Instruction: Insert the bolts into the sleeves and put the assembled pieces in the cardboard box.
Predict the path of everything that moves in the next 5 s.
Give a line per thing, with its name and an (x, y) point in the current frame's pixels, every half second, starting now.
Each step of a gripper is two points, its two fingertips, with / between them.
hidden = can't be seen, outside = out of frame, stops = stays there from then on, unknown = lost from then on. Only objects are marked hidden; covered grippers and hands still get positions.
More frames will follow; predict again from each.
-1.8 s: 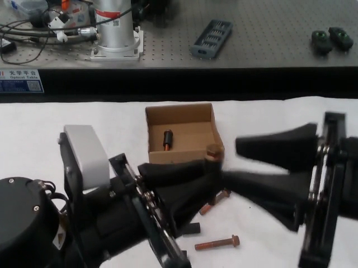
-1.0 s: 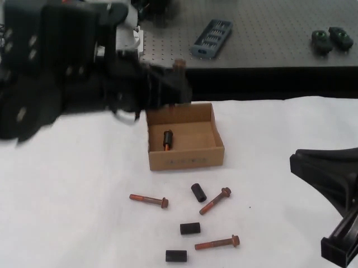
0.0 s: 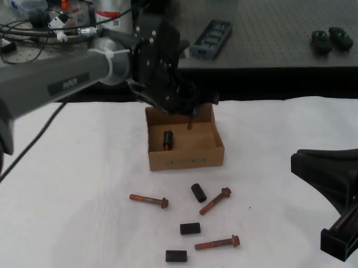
rusty bolt: (194, 114) (184, 128) (177, 140) (178, 140) (178, 140) (178, 140) (178, 140) hidden (178, 140) stops
black sleeve: (195, 107) (186, 123) (178, 136) (179, 136) (180, 136) (180, 136) (180, 136) hidden (180, 136) stops
robot's left gripper: (200, 92)/(207, 92) (191, 128)/(198, 128) (184, 127)/(191, 127) (185, 127)/(192, 128) (184, 114)/(194, 115) (159, 111)/(164, 120) (151, 137)/(153, 147) (152, 187)/(152, 198) (163, 181)/(161, 192) (168, 182)/(166, 193) (166, 191)/(165, 202)
robot's right gripper: (300, 160)/(302, 159) (300, 160)/(302, 159) (300, 160)/(302, 159) (300, 160)/(302, 159) (300, 160)/(302, 159) (291, 146)/(293, 145) (314, 157)/(315, 155) (321, 177)/(323, 176) stops

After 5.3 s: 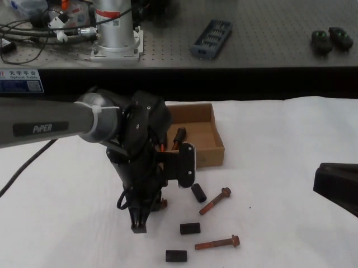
rusty bolt: (149, 203) (176, 145) (164, 110) (115, 146) (92, 156) (76, 147) (77, 148) (78, 149) (79, 151) (97, 154) (136, 156)
black sleeve: (176, 256) (176, 256) (176, 256) (176, 256) (176, 256) (176, 256) (176, 256) (177, 256) (177, 256) hidden (195, 243)
robot's left gripper: (166, 195)/(166, 199) (191, 128)/(193, 131) (165, 82)/(168, 85) (113, 125)/(117, 129) (88, 134)/(91, 138) (67, 123)/(71, 127) (68, 125)/(71, 129) (69, 126)/(73, 131) (69, 127)/(73, 131) (74, 132)/(78, 136) (122, 135)/(124, 140)
robot's right gripper: (322, 177)/(323, 175) (304, 216)/(306, 214) (248, 233)/(254, 218) (204, 232)/(210, 216) (187, 256)/(190, 239) (173, 251)/(177, 236) (176, 261)/(179, 246) (171, 257)/(174, 241) (173, 259)/(174, 252) (163, 228)/(166, 221) (190, 237)/(195, 229)

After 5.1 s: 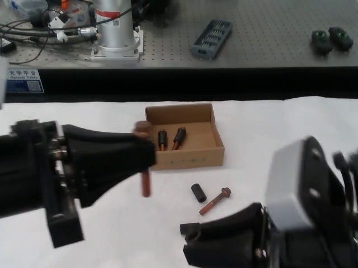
rusty bolt: (144, 157) (196, 177) (209, 184) (211, 177) (213, 177) (214, 179) (208, 177) (200, 188) (206, 216) (233, 166) (269, 81)
black sleeve: (195, 243) (205, 255) (213, 251) (213, 235) (214, 228) (213, 231) (204, 219) hidden (206, 211) (233, 160) (269, 72)
robot's left gripper: (142, 137)/(144, 142) (190, 154)/(193, 160) (203, 165)/(206, 171) (205, 158)/(207, 165) (206, 156)/(208, 163) (207, 159)/(208, 165) (207, 160)/(209, 167) (209, 165)/(214, 204) (204, 146)/(213, 177) (170, 97)/(180, 108) (144, 137)/(148, 139)
robot's right gripper: (191, 245)/(195, 236) (200, 258)/(205, 247) (208, 255)/(213, 246) (208, 236)/(213, 227) (209, 229)/(213, 220) (207, 232)/(212, 223) (196, 222)/(201, 212) (196, 220)/(201, 211) (199, 209)/(204, 200) (215, 162)/(221, 156) (262, 64)/(269, 64)

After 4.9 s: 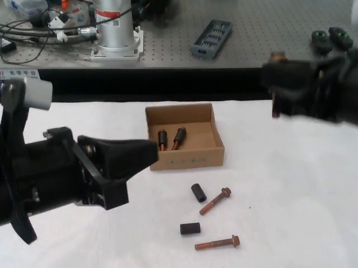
black sleeve: (180, 136) (180, 136) (180, 136) (180, 136) (180, 136) (177, 136) (172, 136) (170, 136) (170, 136) (170, 136) hidden
rusty bolt: (277, 84) (217, 64) (186, 84) (184, 111) (187, 124) (186, 134) (183, 140) (181, 141) (181, 141) (181, 141) hidden
black sleeve: (277, 75) (216, 57) (185, 79) (184, 106) (186, 120) (187, 130) (183, 137) (182, 139) (181, 138) (181, 138) hidden
robot's left gripper: (147, 133)/(153, 136) (119, 151)/(119, 151) (108, 172)/(109, 173) (106, 189)/(107, 190) (106, 190)/(107, 191) (108, 192)/(109, 192) (108, 192)/(109, 192) (110, 194)/(111, 194) (110, 194)/(111, 194) (110, 194)/(111, 194) (107, 212)/(108, 212)
robot's right gripper: (268, 70)/(275, 70) (208, 73)/(213, 74) (183, 80)/(188, 82) (181, 108)/(186, 109) (184, 123)/(189, 125) (185, 129)/(192, 131) (182, 131)/(192, 134) (199, 109)/(207, 105) (189, 171)/(194, 163) (199, 220)/(202, 203) (179, 216)/(181, 198)

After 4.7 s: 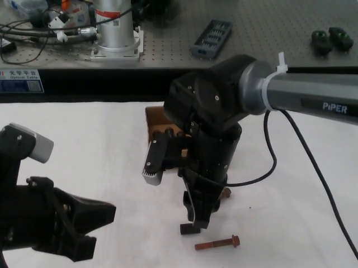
rusty bolt: (218, 243) (218, 243) (219, 244) (219, 245) (219, 245) (219, 245) (219, 245) (219, 245) (219, 245) (218, 244) (220, 220)
black sleeve: (190, 228) (190, 228) (190, 228) (193, 210) (197, 180) hidden hidden hidden hidden hidden hidden
robot's left gripper: (110, 195)/(111, 195) (107, 212)/(108, 212) (107, 212)/(108, 212) (107, 212)/(108, 212) (113, 211)/(114, 212) (185, 205)/(185, 205) (229, 216)/(230, 218) (227, 237)/(235, 254) (244, 220)/(251, 235) (239, 233)/(245, 248) (242, 235)/(244, 239)
robot's right gripper: (191, 217)/(194, 199) (182, 222)/(183, 204) (190, 245)/(191, 228) (191, 234)/(192, 228) (201, 184)/(204, 178) (286, 198)/(292, 191) outside outside outside outside outside

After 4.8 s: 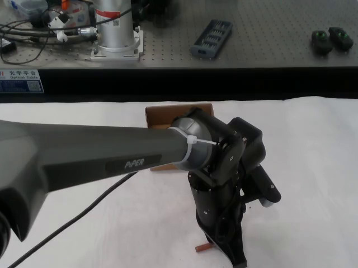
rusty bolt: (218, 243) (223, 185) (228, 126) (224, 114) (213, 133) (201, 124) (202, 129) (204, 135) (206, 140) (210, 140) (215, 139)
black sleeve: hidden hidden (295, 224) (255, 204) (190, 170) (186, 186) (191, 180) (196, 175) (201, 169) (209, 151) (216, 132)
robot's left gripper: (241, 237)/(243, 242) (268, 173)/(271, 176) (266, 77)/(270, 81) (220, 95)/(224, 99) (212, 103)/(216, 108) (202, 100)/(206, 104) (201, 107)/(204, 112) (205, 109)/(207, 114) (208, 126)/(209, 132) (205, 110)/(213, 140) (196, 101)/(208, 122)
robot's right gripper: outside outside (312, 227)/(317, 220) (222, 214)/(227, 208) (182, 172)/(186, 166) (182, 193)/(185, 186) (191, 184)/(194, 177) (192, 181)/(195, 174) (195, 165)/(197, 158) (197, 157)/(200, 150) (207, 135)/(210, 130)

